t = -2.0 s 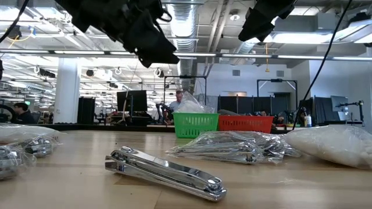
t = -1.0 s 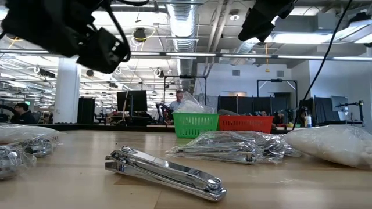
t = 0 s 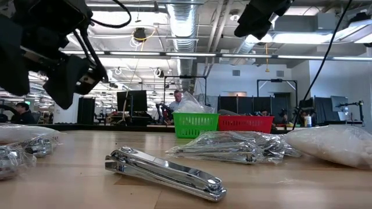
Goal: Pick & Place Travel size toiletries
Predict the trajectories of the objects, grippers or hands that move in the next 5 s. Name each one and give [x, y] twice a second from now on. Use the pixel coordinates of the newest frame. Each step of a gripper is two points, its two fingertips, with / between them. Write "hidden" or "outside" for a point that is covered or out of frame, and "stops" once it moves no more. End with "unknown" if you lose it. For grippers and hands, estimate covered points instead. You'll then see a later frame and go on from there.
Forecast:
nail clipper in clear plastic bag: [37, 146] [38, 146] [39, 147] [46, 145] [70, 134] [108, 110] [147, 78] [173, 50] [182, 31] [190, 19] [192, 18]
robot's left gripper: [65, 109]/[25, 99] [57, 140]/[15, 137] [52, 162]/[10, 165] [50, 164]/[41, 165] [71, 143]/[65, 144] [112, 111]/[110, 111] [156, 73]/[156, 73] [180, 42]/[180, 41] [187, 24]/[187, 24] [193, 9]/[193, 9] [194, 15]/[194, 15]
robot's right gripper: [239, 24]/[236, 34] [239, 24]/[236, 34] [239, 24]/[236, 34] [239, 24]/[236, 34] [239, 24]/[236, 34] [239, 24]/[236, 34] [239, 24]/[235, 34] [230, 14]/[227, 24] [224, 5]/[220, 16] outside/[207, 9] outside/[205, 6]

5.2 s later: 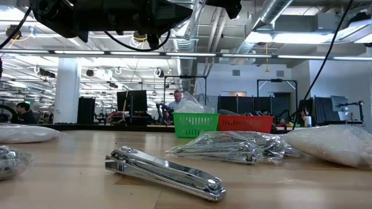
nail clipper in clear plastic bag: [192, 19] [191, 20] [191, 20] [191, 20] [191, 20] [192, 21] [201, 20] [209, 22] [210, 37] [209, 56] [202, 80]
robot's left gripper: [194, 15]/[194, 15] [194, 12]/[194, 12] [194, 15]/[194, 15] [194, 15]/[194, 15] [194, 15]/[194, 14] [194, 19]/[194, 18] [193, 29]/[194, 24] [189, 25]/[190, 19] stops
robot's right gripper: outside/[201, 0] [186, 13]/[186, 20] [188, 9]/[187, 15] [189, 8]/[188, 13] [190, 6]/[189, 11] [191, 10]/[191, 12] [196, 12]/[195, 15] [203, 21]/[203, 23] [204, 43]/[204, 44] [202, 62]/[203, 63] [198, 84]/[199, 85]

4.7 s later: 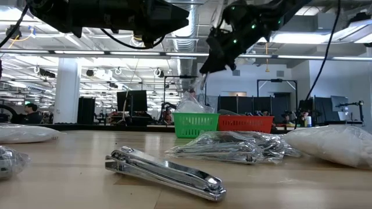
nail clipper in clear plastic bag: [206, 66] [199, 89] [197, 96] [196, 100] [196, 102] [195, 106] stops
robot's left gripper: [189, 22]/[190, 16] [189, 22]/[190, 16] [189, 22]/[190, 16] [189, 22]/[190, 16] [189, 24]/[190, 19] stops
robot's right gripper: [200, 73]/[201, 73] [198, 90]/[199, 90] [193, 95]/[194, 95] [194, 98]/[196, 98] [193, 98]/[194, 98] [191, 108]/[193, 108] [188, 103]/[191, 104] [189, 89]/[191, 89] [190, 84]/[191, 85] [192, 72]/[193, 74] [209, 62]/[209, 66]

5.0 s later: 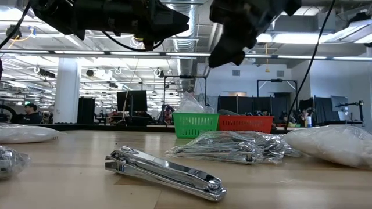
bag of cotton balls and swabs: [334, 146] [334, 146] [334, 146] [334, 146] [334, 146] [334, 146] [334, 146] [319, 127] [301, 102] [283, 78] [261, 58]
robot's left gripper: [189, 26]/[190, 21] [190, 26]/[190, 20] [189, 23]/[190, 16] [189, 23]/[190, 16] [189, 23]/[190, 17] [189, 24]/[189, 18] [189, 25]/[189, 18] [189, 25]/[189, 18] [189, 25]/[189, 18] [189, 24]/[189, 18] [190, 19]/[189, 11]
robot's right gripper: [209, 62]/[209, 66] [247, 54]/[244, 60] [309, 55]/[303, 63] [366, 79]/[358, 83] [357, 126]/[351, 125] [349, 131]/[345, 129] [344, 142]/[341, 140] [337, 139]/[337, 139] [324, 95]/[324, 95] [299, 46]/[299, 46] [266, 20]/[266, 20]

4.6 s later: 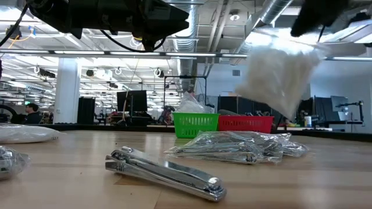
bag of cotton balls and swabs: [280, 73] [256, 54] [232, 34] [212, 18] [208, 16] [203, 15] [198, 16] [194, 31] [196, 32] [195, 35] [194, 45]
robot's left gripper: [189, 24]/[190, 17] [190, 18]/[189, 10] [190, 15]/[188, 6] [190, 13]/[188, 4] [190, 12]/outside [191, 5]/outside [204, 3]/outside [205, 1]/outside [205, 3]/[205, 3] [205, 5]/[205, 5] [205, 16]/[205, 16]
robot's right gripper: [291, 36]/[291, 36] [262, 18]/[262, 18] [244, 0]/[244, 0] outside outside outside outside [210, 6]/[210, 6] [210, 6]/[210, 6] [209, 6]/[209, 8] outside/[212, 7]

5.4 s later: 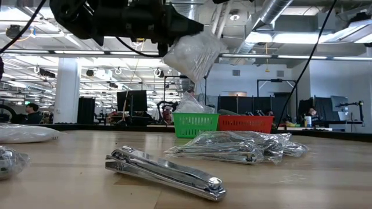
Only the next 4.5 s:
bag of cotton balls and swabs: [194, 54] [196, 78] [200, 96] [197, 103] [197, 108] stops
robot's left gripper: [204, 29]/[204, 29] [205, 58]/[205, 58] [209, 76]/[209, 76] [205, 84]/[205, 84] [206, 92]/[206, 92] [203, 94]/[205, 94] [198, 95]/[204, 93] [197, 88]/[203, 85] [202, 87]/[206, 84] [202, 93]/[204, 88]
robot's right gripper: outside/[214, 2] outside/[212, 1] outside/[212, 1] outside outside outside outside outside outside outside

